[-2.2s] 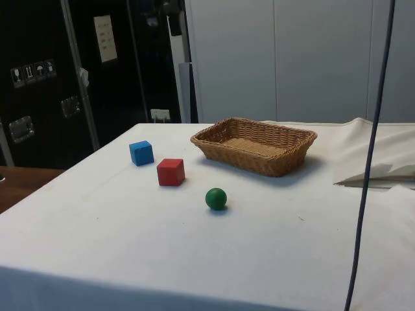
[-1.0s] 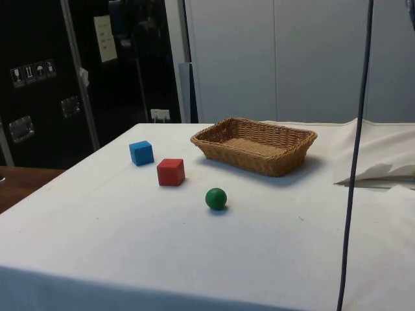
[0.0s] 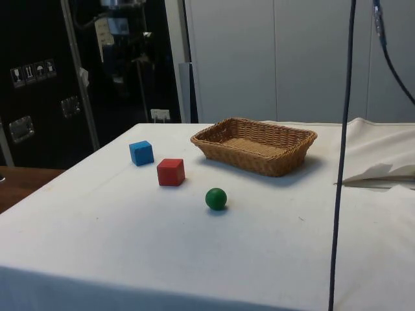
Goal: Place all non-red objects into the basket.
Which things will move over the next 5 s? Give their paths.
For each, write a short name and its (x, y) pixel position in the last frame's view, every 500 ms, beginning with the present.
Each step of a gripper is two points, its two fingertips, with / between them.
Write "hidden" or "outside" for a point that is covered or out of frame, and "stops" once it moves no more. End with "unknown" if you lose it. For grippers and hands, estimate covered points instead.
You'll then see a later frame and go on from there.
black two-finger gripper: (121, 97)/(150, 86) (123, 113)/(153, 101) (120, 128)/(151, 116) (119, 135)/(149, 123) (123, 141)/(153, 130) (124, 145)/(154, 135) (123, 148)/(154, 138) (123, 150)/(154, 141) (123, 150)/(154, 141) (123, 155)/(154, 146) (130, 155)/(148, 147)

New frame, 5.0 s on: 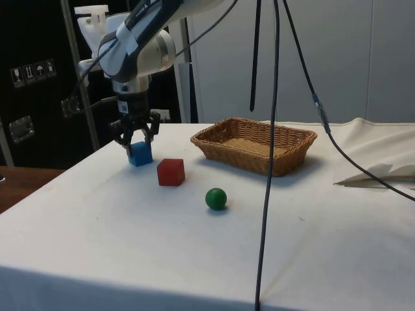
blue cube: (140, 154) (140, 150) (143, 133) (148, 119) (154, 105) (161, 100) (170, 98) (179, 97) (185, 97) (190, 97) (198, 98)
black two-finger gripper: (130, 155)/(148, 147) (130, 152)/(148, 143) (134, 135)/(152, 126) (138, 121)/(156, 112) (144, 108)/(162, 99) (151, 102)/(169, 93) (160, 100)/(178, 90) (168, 98)/(187, 89) (175, 97)/(194, 88) (180, 98)/(198, 89) (189, 99)/(207, 90)

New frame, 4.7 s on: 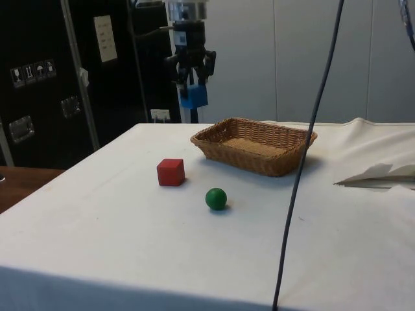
blue cube: (194, 97) (201, 98) (212, 104) (224, 114) (232, 124) (234, 133) (237, 139) stops
black two-finger gripper: (184, 98)/(202, 89) (193, 100)/(209, 90) (204, 106)/(219, 96) (217, 116)/(231, 106) (225, 127)/(240, 115) (228, 135)/(241, 124) (222, 134)/(245, 122) (219, 126)/(242, 114) (219, 120)/(243, 108) (217, 115)/(241, 104) (212, 117)/(236, 104)

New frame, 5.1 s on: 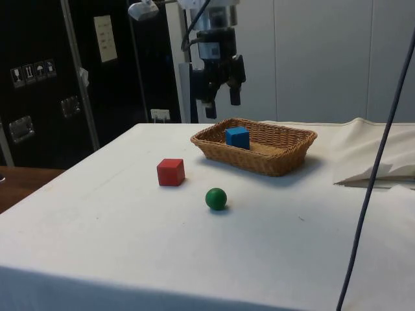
black two-finger gripper: (211, 117)/(235, 104) (208, 124)/(233, 110) (201, 133)/(227, 118) (198, 145)/(224, 130) (198, 160)/(224, 143) (199, 173)/(225, 155) (201, 183)/(227, 165) (203, 195)/(228, 176) (205, 205)/(230, 185) (211, 206)/(226, 194) (209, 203)/(224, 190)

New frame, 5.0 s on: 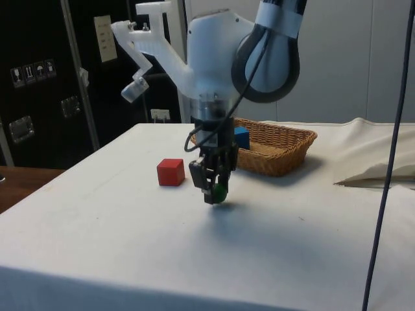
green ball: (217, 193) (217, 168) (223, 156) (231, 149) (238, 142) (244, 137) (252, 132) (257, 128) (261, 126) (264, 128) (272, 135)
black two-finger gripper: (209, 203)/(224, 190) (209, 178)/(224, 166) (215, 165)/(229, 153) (223, 158)/(237, 146) (230, 151)/(243, 139) (237, 145)/(250, 133) (246, 139)/(257, 128) (252, 135)/(262, 125) (256, 133)/(266, 123) (260, 135)/(269, 126) (267, 141)/(277, 131)

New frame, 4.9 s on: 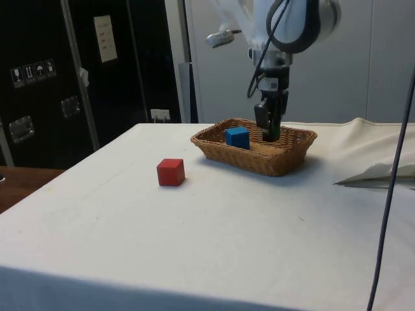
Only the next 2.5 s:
green ball: (272, 133) (271, 142) (261, 145) (254, 144) stops
black two-finger gripper: (267, 141)/(276, 130) (268, 143)/(279, 133) (267, 144)/(282, 132) (258, 137)/(273, 123) (247, 126)/(261, 114) (240, 117)/(253, 107)

